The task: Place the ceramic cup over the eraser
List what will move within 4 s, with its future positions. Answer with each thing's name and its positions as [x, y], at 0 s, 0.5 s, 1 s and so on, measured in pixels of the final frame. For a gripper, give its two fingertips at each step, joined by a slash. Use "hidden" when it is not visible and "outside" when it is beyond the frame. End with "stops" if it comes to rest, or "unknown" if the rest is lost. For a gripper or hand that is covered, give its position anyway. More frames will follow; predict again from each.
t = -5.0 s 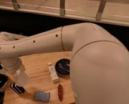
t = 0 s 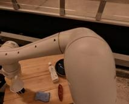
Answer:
white ceramic cup: [17, 85] [17, 86] [17, 86] [14, 85] [13, 85] [15, 86] [16, 87] [16, 87] [17, 88]
robot's right gripper: [15, 82]/[15, 81] [13, 84]/[16, 80] [10, 88]/[19, 78] [10, 83]/[12, 80] [8, 83]/[9, 82] [11, 83]/[11, 82] [12, 84]/[13, 83] [9, 90]/[18, 79] [5, 94]/[19, 76]

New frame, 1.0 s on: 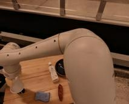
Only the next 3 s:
white ceramic cup: [17, 86] [14, 85] [13, 85] [15, 86] [16, 87] [16, 87] [17, 88]
robot's right gripper: [10, 88]/[19, 78] [10, 83]/[12, 80] [8, 83]/[9, 82] [11, 83]/[11, 82] [12, 84]/[13, 83] [9, 90]/[18, 79] [5, 94]/[19, 76]

